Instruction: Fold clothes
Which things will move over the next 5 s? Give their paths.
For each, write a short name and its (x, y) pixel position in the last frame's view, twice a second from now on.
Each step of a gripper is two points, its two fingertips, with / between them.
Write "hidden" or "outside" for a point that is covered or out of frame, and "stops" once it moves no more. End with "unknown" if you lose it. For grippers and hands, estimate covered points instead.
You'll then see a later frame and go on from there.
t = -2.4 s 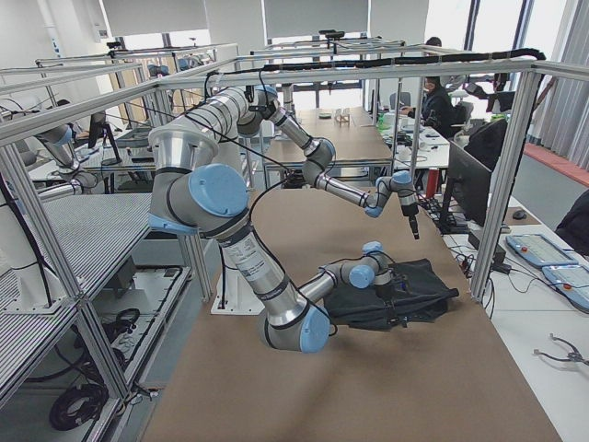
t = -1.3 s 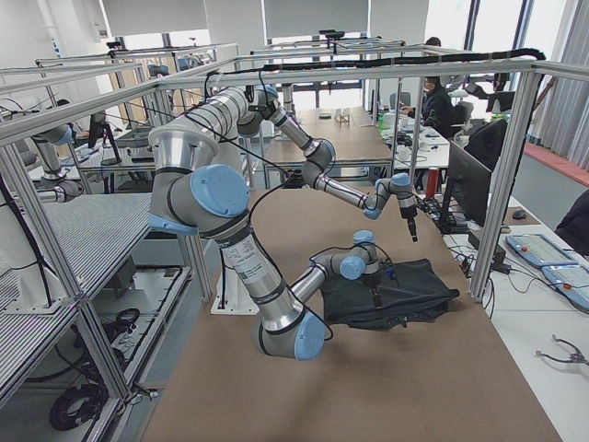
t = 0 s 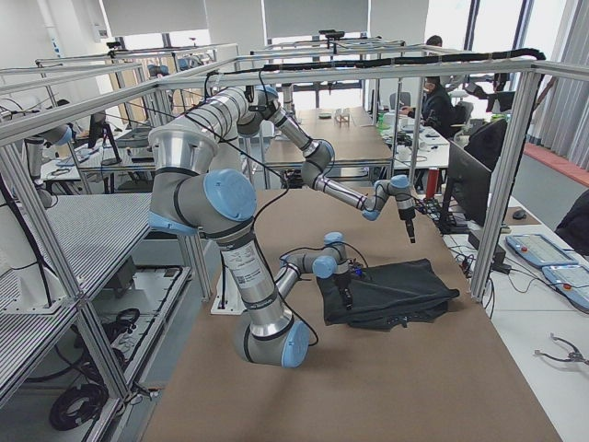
black T-shirt: (387, 295) (387, 295) (387, 295) (387, 295) (387, 295) (383, 297) (373, 301) (363, 306) stops
left gripper: (349, 310)/(349, 305) (350, 313)/(349, 307) (350, 315)/(350, 309) (349, 316)/(349, 311) (348, 317)/(347, 313) (341, 318)/(341, 316) (324, 317)/(324, 314) (308, 316)/(308, 313) (313, 318)/(313, 313) (325, 320)/(325, 313) (339, 323)/(339, 317)

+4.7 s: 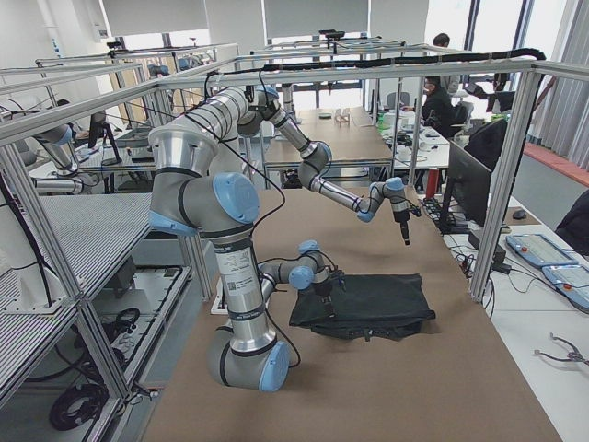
left gripper: (331, 320)/(331, 313) (343, 325)/(343, 319) (356, 325)/(355, 319) (367, 321)/(366, 315) (379, 317)/(378, 312) (394, 328)/(393, 322) (396, 330)/(396, 322) (383, 324)/(388, 311) (370, 318)/(380, 300) (360, 314)/(374, 293) (355, 313)/(369, 292)
right gripper: (407, 245)/(407, 241) (407, 245)/(407, 241) (407, 245)/(407, 242) (406, 246)/(406, 242) (406, 247)/(406, 243) (405, 247)/(405, 244) (400, 248)/(399, 244) (389, 249)/(387, 245) (378, 249)/(375, 246) (363, 252)/(358, 249) (339, 260)/(335, 257)

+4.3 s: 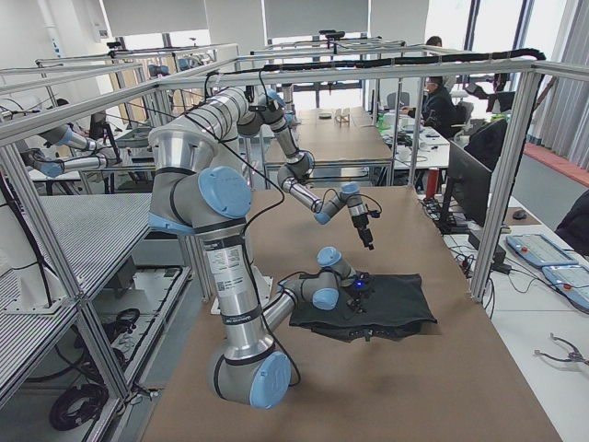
reacher grabber tool: (567, 354) (567, 354) (567, 354) (567, 354) (567, 354) (568, 354) (569, 355) (571, 356) (572, 356) (572, 362) (571, 372)
left gripper: (362, 314)/(375, 294) (357, 313)/(371, 292) (352, 312)/(367, 291) (348, 311)/(363, 290) (348, 312)/(363, 291) (348, 312)/(363, 292) (348, 312)/(363, 292) (348, 313)/(363, 292) (348, 314)/(363, 293) (341, 318)/(357, 297) (331, 323)/(347, 303)
right gripper: (372, 250)/(367, 246) (348, 257)/(344, 254) (324, 264)/(320, 262) (304, 271)/(300, 269) stops

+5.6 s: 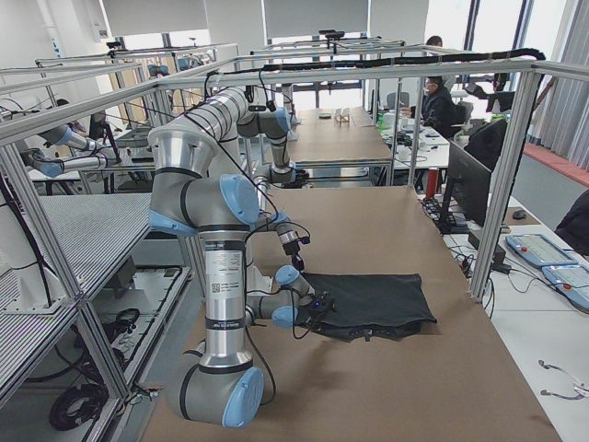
black T-shirt: (363, 306) (363, 306) (363, 306) (363, 306) (363, 306) (363, 306) (358, 302) (353, 298) (350, 296) (352, 297) (357, 300)
reacher grabber tool: (571, 384) (571, 368) (574, 356) (577, 345) (575, 350) (573, 358) (572, 360) (572, 360) (572, 359) (573, 356) (574, 351)
left gripper: (318, 331)/(335, 311) (306, 332)/(321, 314) (307, 330)/(320, 316) (307, 327)/(319, 318) (310, 325)/(318, 319) (313, 322)/(317, 319) (309, 311)/(312, 309) (310, 299)/(312, 297) (315, 289)/(318, 287) (329, 292)/(331, 290) (347, 303)/(349, 301)
right gripper: (302, 274)/(300, 273) (302, 274)/(300, 273) (302, 274)/(300, 273) (302, 274)/(300, 273) (302, 273)/(300, 272) (303, 273)/(301, 272) (301, 263)/(299, 262) (306, 251)/(305, 251) (320, 241)/(318, 240) (338, 245)/(336, 244) (359, 256)/(357, 255)

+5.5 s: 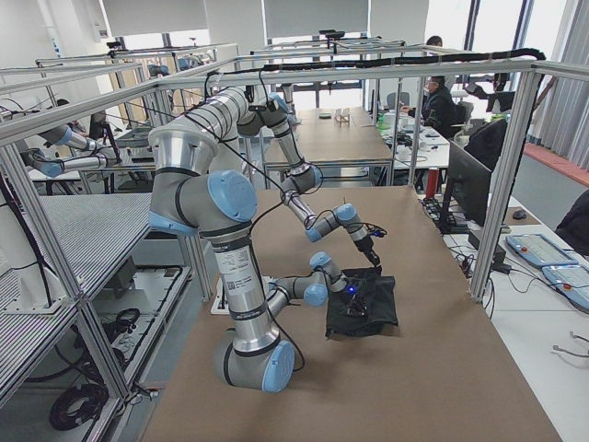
black T-shirt: (363, 302) (365, 303) (366, 304) (368, 305) (368, 305) (368, 305) (369, 305) (371, 306) (374, 308) (377, 308) (379, 309)
left gripper: (364, 314)/(367, 312) (365, 308)/(372, 301) (365, 302)/(376, 289) (361, 300)/(376, 282) (357, 303)/(369, 290) (358, 302)/(365, 295) (364, 303)/(368, 301) (389, 309)/(392, 306) (411, 314)/(415, 311) (410, 318)/(420, 309) (410, 321)/(425, 307)
right gripper: (380, 267)/(378, 267) (387, 267)/(385, 266) (394, 266)/(391, 264) stops

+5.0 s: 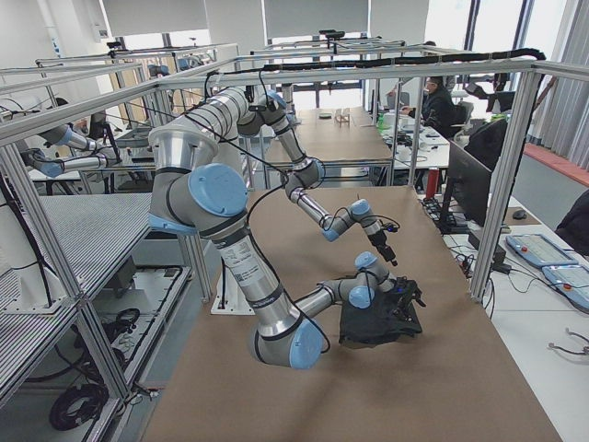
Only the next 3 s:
reacher grabber tool: (573, 345) (572, 344) (570, 342) (568, 341) (565, 339) (562, 337) (560, 336)
left gripper: (410, 321)/(425, 307) (425, 360)/(437, 349) (440, 399)/(448, 391) (456, 438)/(460, 434) outside outside outside
right gripper: (397, 265)/(394, 262) (392, 241)/(389, 238) (387, 216)/(385, 214) (382, 191)/(381, 190) (376, 179)/(374, 177) (369, 167)/(367, 166) (365, 161)/(364, 160)

